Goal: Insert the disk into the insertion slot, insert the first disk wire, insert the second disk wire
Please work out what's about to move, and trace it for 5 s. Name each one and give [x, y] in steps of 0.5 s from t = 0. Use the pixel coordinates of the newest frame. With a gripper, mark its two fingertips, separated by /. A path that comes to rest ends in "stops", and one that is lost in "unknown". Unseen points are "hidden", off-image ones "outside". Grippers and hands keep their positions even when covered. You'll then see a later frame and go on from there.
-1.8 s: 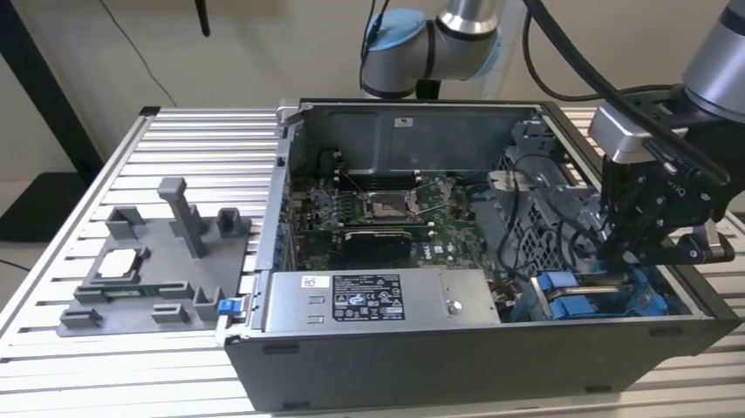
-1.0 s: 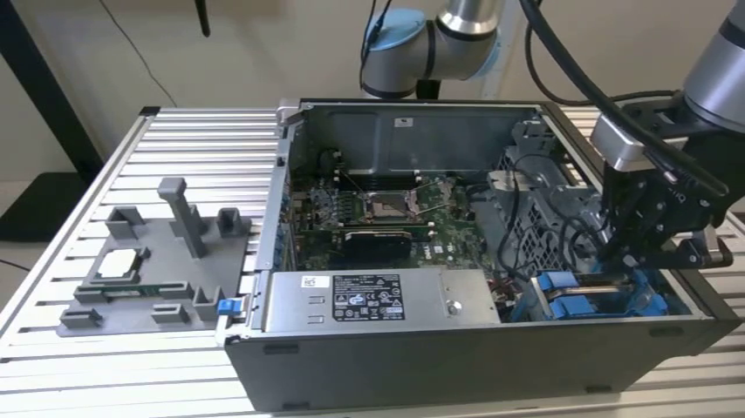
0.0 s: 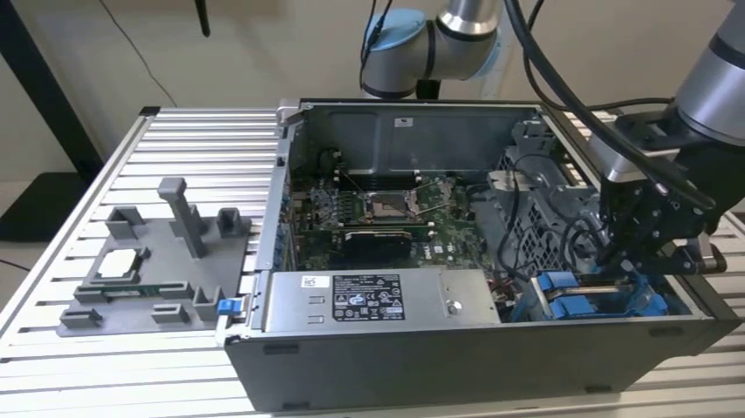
gripper: [610, 268]/[610, 268] [609, 269]/[609, 269] [610, 269]/[610, 269] [610, 269]/[610, 269] [611, 270]/[611, 270] [610, 272]/[610, 272] [603, 261]/[618, 286] [598, 232]/[640, 300] [602, 225]/[646, 294] [606, 218]/[652, 287] [610, 211]/[656, 281]

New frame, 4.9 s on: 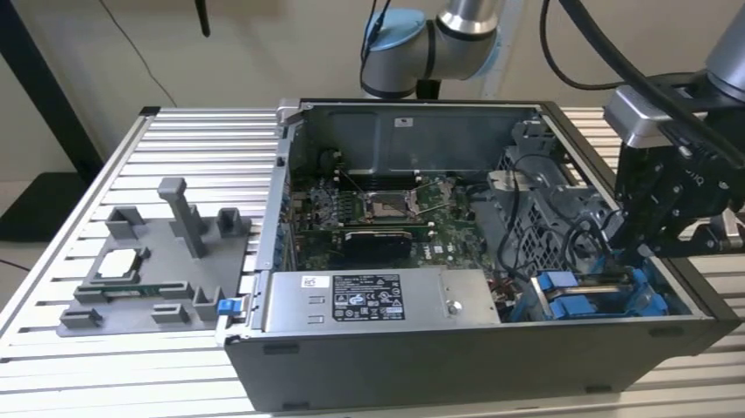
gripper: [609, 212]/[655, 282] [611, 209]/[658, 279] [609, 207]/[655, 275] [606, 200]/[651, 266] [601, 193]/[645, 257] [601, 190]/[644, 253] [608, 190]/[652, 253] [616, 189]/[661, 252] [621, 189]/[667, 252] stops

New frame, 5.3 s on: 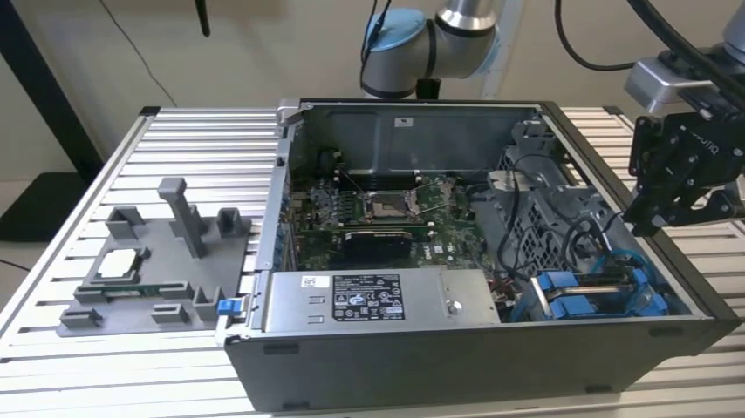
black disk cable: [595, 231] [596, 231] [597, 231] [597, 229] [596, 228] [593, 221] [591, 218] [591, 218] [590, 217] [588, 215] [584, 214]
gripper: [623, 189]/[669, 252] [625, 189]/[671, 251] [629, 190]/[676, 252] [629, 189]/[675, 252] [626, 182]/[669, 246] [626, 187]/[650, 228] [630, 206]/[630, 206] [630, 207]/[630, 207] [631, 204]/[631, 204] [625, 202]/[625, 202] [618, 202]/[618, 202]

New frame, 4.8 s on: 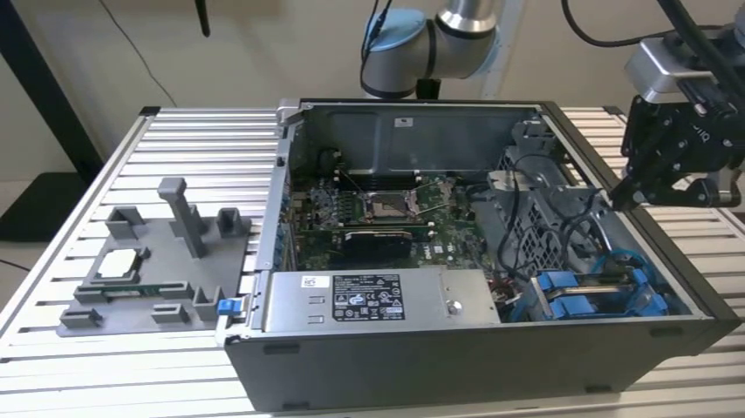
gripper: [620, 202]/[620, 202] [614, 201]/[614, 201] [612, 199]/[612, 199] [609, 197]/[609, 197] [606, 197]/[606, 197] [604, 197]/[604, 197] [601, 198]/[601, 198] [598, 201]/[598, 201] [598, 204]/[598, 204] [602, 213]/[602, 213] [604, 221]/[604, 221]

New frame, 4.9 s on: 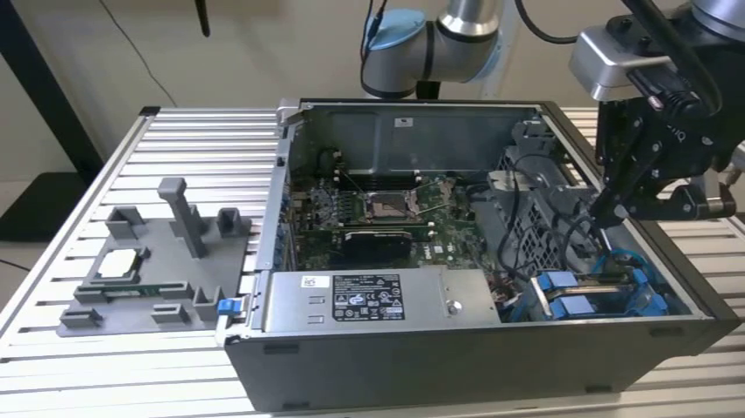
black disk cable: [575, 222] [576, 226] [576, 229] [576, 230] [576, 230] [576, 231] [575, 234] stops
gripper: [604, 219]/[604, 219] [605, 226]/[605, 226] [605, 233]/[605, 233] [605, 233]/[605, 233] [605, 233]/[605, 233] [604, 235]/[604, 235] [601, 241]/[601, 241] [600, 247]/[600, 247] stops

